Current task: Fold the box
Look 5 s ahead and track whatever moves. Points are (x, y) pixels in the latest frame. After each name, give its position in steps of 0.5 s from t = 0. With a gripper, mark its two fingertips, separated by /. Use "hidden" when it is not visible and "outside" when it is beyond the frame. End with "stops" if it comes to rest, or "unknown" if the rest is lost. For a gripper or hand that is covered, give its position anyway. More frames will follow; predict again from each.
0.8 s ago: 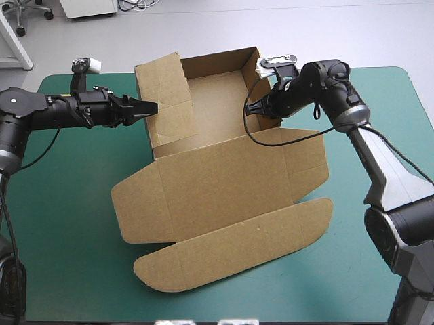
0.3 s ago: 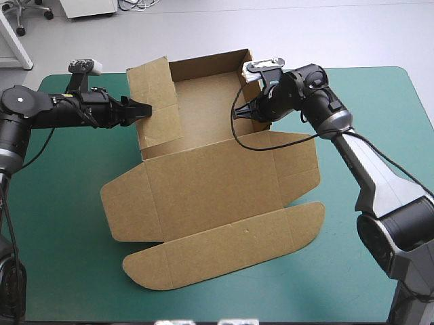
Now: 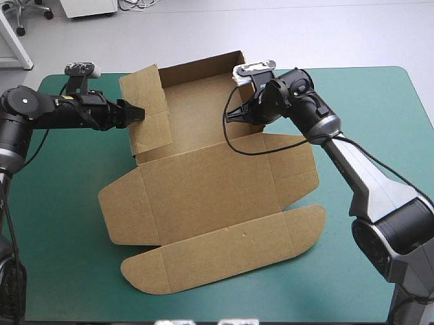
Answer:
brown cardboard box: (205, 176) (206, 176) (216, 176) (220, 175) (225, 179) (225, 177) (223, 176) (216, 181) (209, 186) (203, 192) (203, 198)
left gripper: (144, 112)/(144, 116) (145, 114)/(144, 119) (161, 115)/(159, 119) (167, 116)/(164, 119) (163, 126)/(161, 129) (160, 121)/(157, 124) (156, 118)/(153, 120) (152, 122)/(149, 124) (148, 126)/(145, 128) (146, 131)/(142, 132) (150, 136)/(146, 138)
right gripper: (248, 121)/(254, 121) (250, 121)/(255, 121) (256, 120)/(262, 120) (260, 120)/(265, 120) (261, 121)/(267, 121) (264, 123)/(269, 123) (265, 125)/(270, 125) (260, 131)/(266, 131) (256, 137)/(261, 137) (251, 143)/(257, 143) (250, 150)/(256, 150)

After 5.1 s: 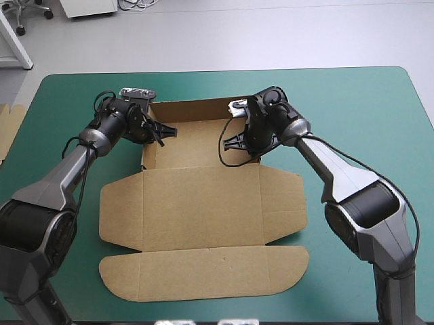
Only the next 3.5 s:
brown cardboard box: (203, 200) (203, 197) (203, 196) (204, 194) (207, 187) (206, 178) (205, 173) (205, 163)
left gripper: (151, 137)/(147, 139) (153, 137)/(150, 139) (158, 139)/(149, 139) (168, 139)/(146, 137) (172, 133)/(148, 131) (170, 124)/(149, 123) (168, 118)/(148, 117) (159, 112)/(141, 111)
right gripper: (250, 152)/(256, 152) (250, 150)/(256, 150) (244, 150)/(254, 150) (237, 147)/(256, 144) (238, 140)/(258, 136) (237, 130)/(258, 125) (238, 121)/(258, 116) (238, 115)/(258, 110)

